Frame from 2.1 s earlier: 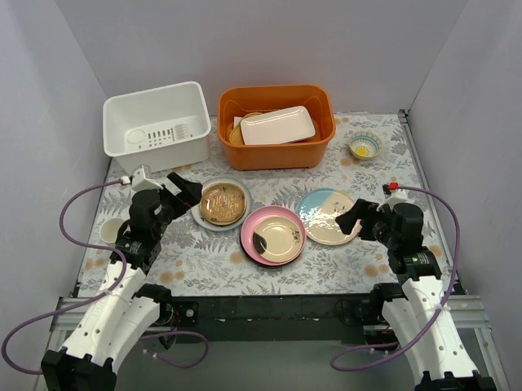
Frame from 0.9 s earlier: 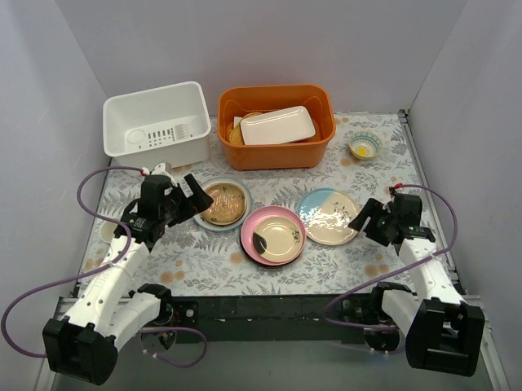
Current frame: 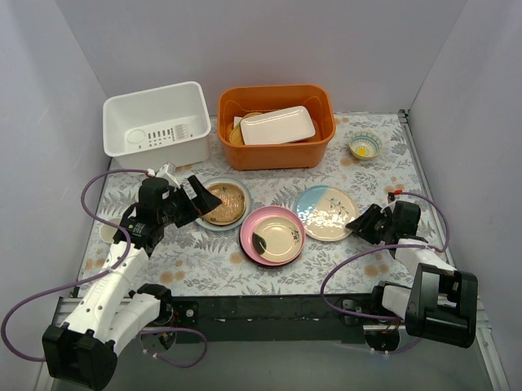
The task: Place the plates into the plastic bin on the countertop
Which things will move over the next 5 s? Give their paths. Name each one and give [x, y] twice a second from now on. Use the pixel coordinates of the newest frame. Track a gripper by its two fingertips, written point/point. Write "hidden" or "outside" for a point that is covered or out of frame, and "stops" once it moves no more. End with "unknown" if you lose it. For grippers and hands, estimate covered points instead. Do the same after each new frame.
blue and cream plate: [326, 213] [325, 213] [326, 213] [330, 216] [336, 218] [342, 218] [347, 217] stops
robot's left gripper: [200, 212]/[221, 200] [210, 209]/[229, 196] [233, 219]/[253, 207] [259, 210]/[281, 200] [295, 215]/[320, 209] [311, 233]/[338, 227] [324, 251]/[352, 242] [320, 255]/[346, 246] [326, 247]/[351, 237] [329, 243]/[353, 232] [327, 236]/[348, 224]
robot's right gripper: [347, 226]/[353, 231] [351, 228]/[352, 229] [352, 227]/[352, 227] [355, 233]/[356, 233] [367, 230]/[368, 231] [372, 229]/[372, 230] [375, 227]/[376, 227] [373, 228]/[373, 229] [372, 231]/[372, 231] stops

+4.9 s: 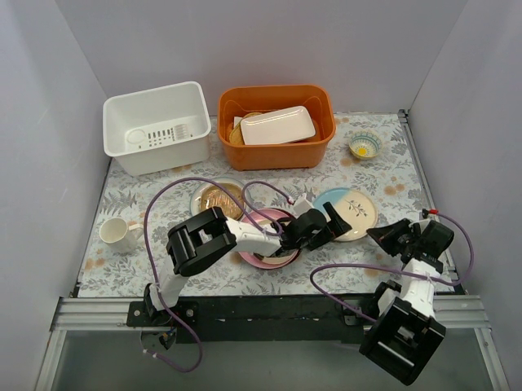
blue and cream plate: [345, 214] [345, 210] [347, 209] [351, 206] [352, 206] [354, 207] [349, 206] [343, 207] [336, 212] [340, 219] [343, 220]
robot's left gripper: [327, 238]/[349, 226] [327, 230]/[346, 219] [327, 225]/[338, 220] [329, 222]/[333, 221] [329, 220]/[332, 219] [329, 217]/[333, 216] [324, 207]/[327, 207] [319, 209]/[323, 208] [310, 213]/[314, 212] [314, 219]/[317, 219] [319, 221]/[324, 221]
robot's right gripper: [369, 230]/[369, 230] [367, 228]/[367, 229] [359, 236]/[359, 236] [353, 244]/[353, 244] [353, 244]/[353, 244] [353, 243]/[353, 243] [352, 238]/[354, 240] [357, 232]/[361, 236] [364, 224]/[371, 234] [365, 222]/[369, 230] [368, 224]/[371, 229]

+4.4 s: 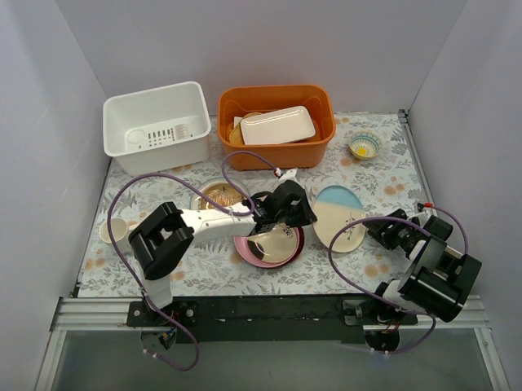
blue and cream plate: [339, 219] [342, 220] [345, 220] [348, 221] [349, 223] [338, 222] [321, 205] [301, 178] [271, 144] [238, 128] [204, 119]
robot's left gripper: [313, 219]/[317, 218] [318, 222]/[322, 222] [330, 219]/[339, 218] [328, 224]/[333, 223] [329, 225]/[333, 225] [320, 224]/[324, 223] [306, 208]/[310, 208] [283, 185]/[287, 184] [255, 146]/[258, 144] [217, 131]/[220, 128] [185, 126]/[187, 122]
robot's right gripper: [365, 222]/[369, 230] [367, 224]/[370, 229] [369, 225]/[372, 228] [372, 226]/[373, 228] [367, 222]/[374, 230] [363, 219]/[372, 229] [361, 216]/[370, 225] [360, 218]/[368, 227] [350, 217]/[362, 225] [342, 216]/[358, 222] [338, 221]/[356, 226]

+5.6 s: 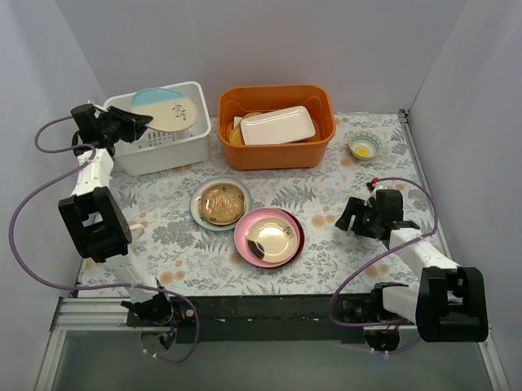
blue and cream plate: [164, 110] [164, 116] [165, 125] [173, 130] stops
robot's left gripper: [151, 120]/[152, 117] [151, 124]/[152, 120] [152, 133]/[153, 129] [148, 131]/[153, 115] [150, 131]/[155, 112] [169, 113]/[180, 93] [197, 120]/[217, 107] [214, 163]/[236, 154] [233, 206]/[256, 199] [245, 222]/[267, 216] [248, 233]/[270, 228]
robot's right gripper: [337, 223]/[354, 228] [335, 222]/[353, 227] [334, 222]/[351, 225] [332, 221]/[350, 225] [331, 222]/[348, 225] [329, 223]/[346, 227] [326, 223]/[343, 226] [323, 225]/[340, 226] [321, 226]/[337, 228] stops

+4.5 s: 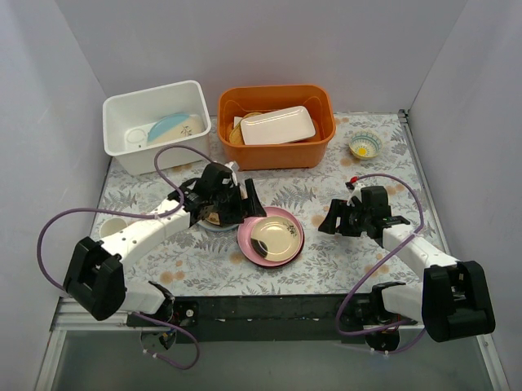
small cream plate with dark patch: [276, 239] [276, 239] [276, 239] [277, 238] [280, 237] [277, 232] [271, 225] [259, 211] [237, 195] [223, 200] [223, 205]
robot's left gripper: [244, 221]/[266, 214] [249, 233]/[270, 227] [249, 239]/[269, 234] [257, 242]/[266, 240] [258, 242]/[260, 241] [255, 235]/[257, 235] [250, 230]/[252, 229] [235, 213]/[237, 212] [215, 202]/[216, 201] [203, 210]/[205, 209] [204, 217]/[206, 216]
robot's right gripper: [319, 228]/[335, 229] [319, 228]/[335, 230] [319, 229]/[334, 230] [318, 229]/[333, 231] [313, 229]/[327, 231] [310, 227]/[323, 229] [305, 231]/[314, 232] [302, 239]/[309, 239] [302, 237]/[304, 238] stops

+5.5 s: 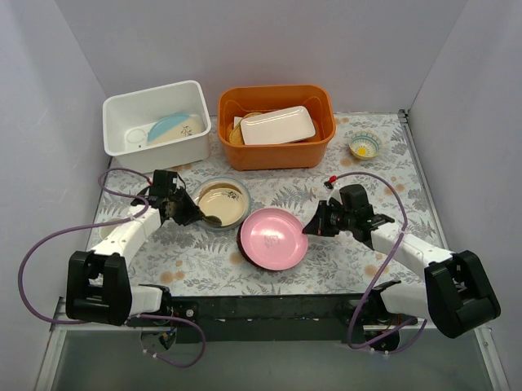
pink plate: [274, 239] [271, 235] [264, 231] [262, 229] [261, 226] [260, 210] [251, 175] [224, 145] [193, 125] [177, 116] [172, 116]
robot's left gripper: [200, 217]/[203, 214] [196, 211]/[215, 195] [213, 209]/[230, 199] [234, 223]/[244, 220] [238, 227]/[240, 226] [237, 211]/[239, 211] [227, 176]/[229, 175] [202, 153]/[205, 151] [168, 136]/[170, 134] [158, 129]/[160, 126] [153, 131]/[154, 128]
robot's right gripper: [304, 230]/[304, 230] [301, 225]/[301, 225] [294, 221]/[294, 221] [293, 220]/[293, 220] [288, 215]/[294, 216] [289, 211]/[302, 211] [290, 210]/[303, 211] [289, 212]/[302, 212] [288, 215]/[302, 214] [288, 219]/[302, 219] [288, 223]/[301, 223]

